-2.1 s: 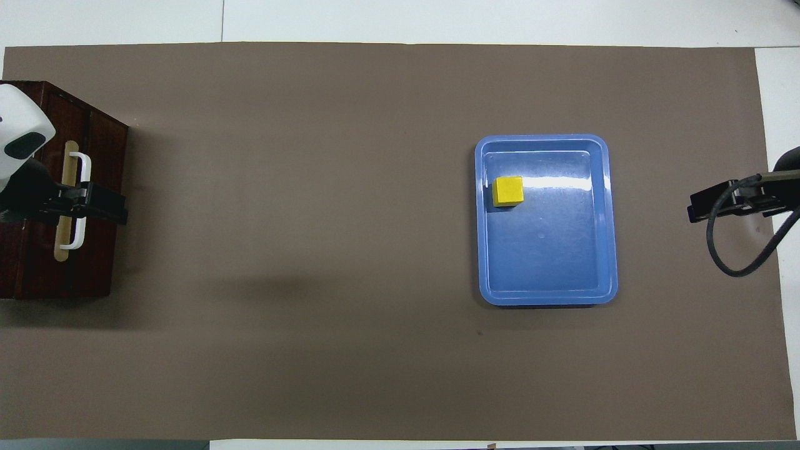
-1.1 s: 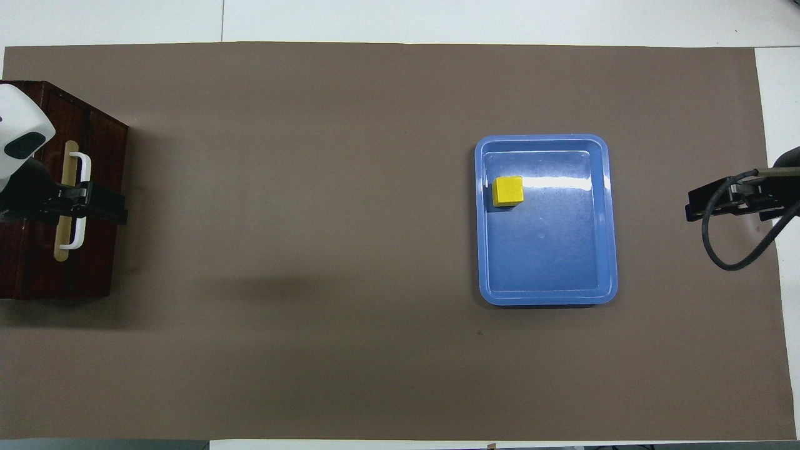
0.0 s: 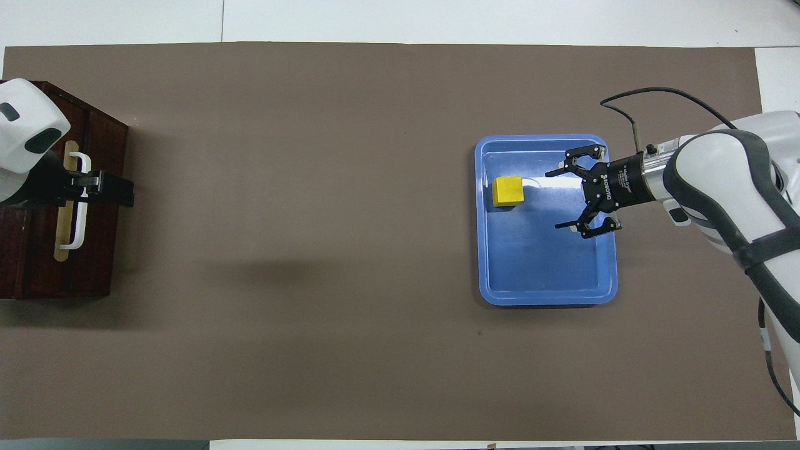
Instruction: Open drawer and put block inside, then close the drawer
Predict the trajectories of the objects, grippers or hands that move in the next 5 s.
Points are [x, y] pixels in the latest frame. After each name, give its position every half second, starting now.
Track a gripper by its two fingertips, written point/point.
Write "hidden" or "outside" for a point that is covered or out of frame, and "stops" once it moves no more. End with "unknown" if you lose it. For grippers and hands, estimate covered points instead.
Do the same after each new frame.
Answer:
yellow block: [508, 190] [508, 190] [508, 190] [508, 190] [507, 189] [505, 183] [508, 176] [516, 189] [519, 193] [511, 196] [425, 192]
wooden drawer with white handle: [45, 196] [45, 196] [45, 196] [45, 196] [45, 196] [49, 196] [67, 194] [87, 194] stops
robot's left gripper: [129, 197]/[65, 197] [126, 186]/[62, 178] [126, 182]/[66, 172] [135, 186]/[77, 176] [136, 188]/[79, 178] [142, 188]/[86, 178] [181, 189]/[128, 174] [214, 194]/[164, 175] [206, 187]/[153, 168] [208, 166]/[147, 171] [236, 158]/[190, 198]
robot's right gripper: [557, 224]/[547, 177] [538, 207]/[533, 164] [524, 207]/[520, 164] [519, 212]/[514, 169] [512, 205]/[509, 180] [511, 192]/[507, 166] [519, 193]/[512, 162] [530, 207]/[520, 174] [530, 207]/[521, 175] [522, 210]/[513, 178] [429, 208]/[426, 175]

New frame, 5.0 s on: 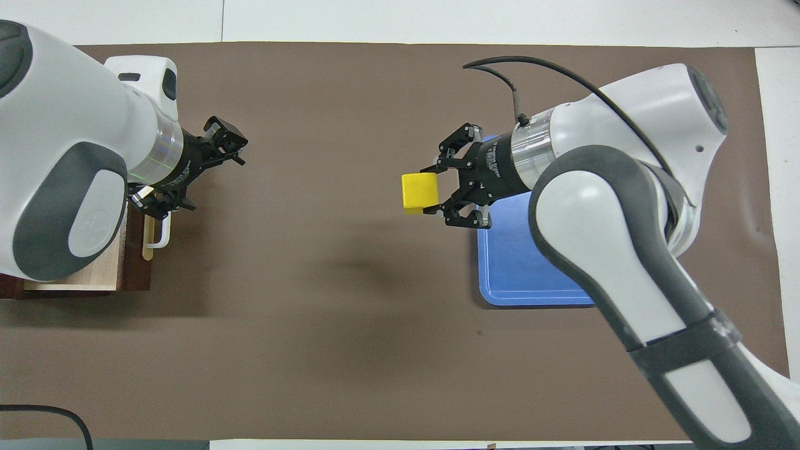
yellow block: [420, 191] [354, 204] [333, 210] [332, 211] [332, 211] [332, 210] [276, 192] [180, 163] [59, 159] [86, 176] [106, 184]
robot's left gripper: [237, 158]/[193, 199] [243, 154]/[224, 211] [284, 172]/[276, 229] [313, 183]/[310, 240] [324, 191]/[324, 239] [324, 196]/[324, 228] [307, 184]/[307, 217] [181, 147]/[178, 180] [50, 140]/[42, 173] [83, 159]/[77, 189] [107, 168]/[105, 196]
robot's right gripper: [424, 208]/[422, 174] [353, 224]/[353, 191] [340, 226]/[340, 193] [340, 229]/[339, 196] [340, 230]/[339, 196] [339, 228]/[339, 194] [341, 234]/[340, 185] [407, 208]/[408, 153] [564, 192]/[539, 138] [672, 192]/[617, 172] [759, 216]/[689, 218]

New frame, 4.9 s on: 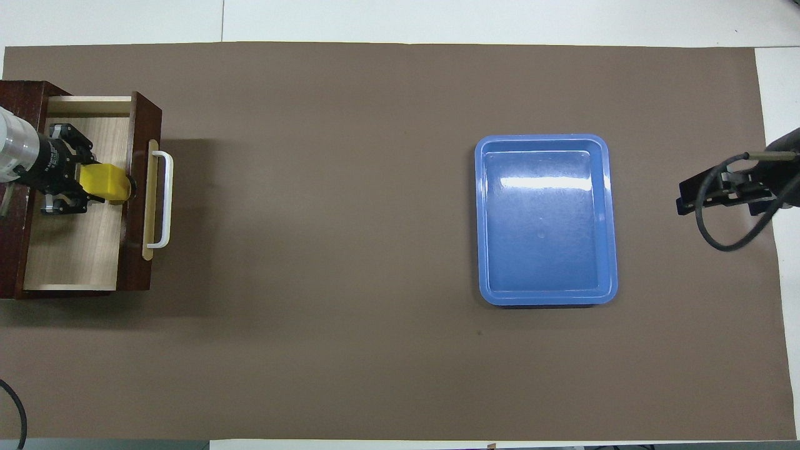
wooden drawer with white handle: [92, 194] [92, 194] [92, 194] [92, 194] [91, 194] [84, 195] [66, 196] [51, 196] stops
robot's left gripper: [101, 167]/[98, 196] [112, 173]/[110, 201] [88, 140]/[87, 193] [157, 150]/[144, 207] [174, 180]/[161, 231] [144, 168]/[132, 220] [120, 162]/[107, 213] [68, 161]/[55, 212] [56, 157]/[44, 210] [111, 141]/[76, 195] [107, 171]/[43, 198]
robot's right gripper: [752, 207]/[683, 207] [752, 223]/[684, 229] stops

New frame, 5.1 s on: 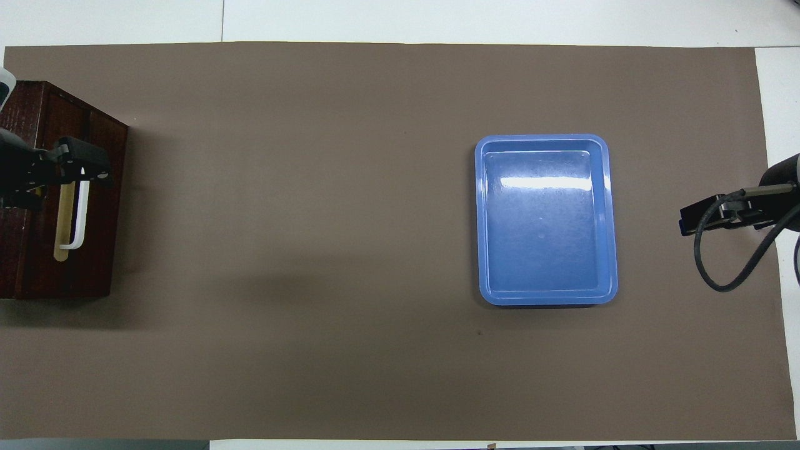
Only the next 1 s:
robot's left gripper: [106, 177]/[39, 200] [108, 199]/[39, 209] [113, 199]/[45, 200]

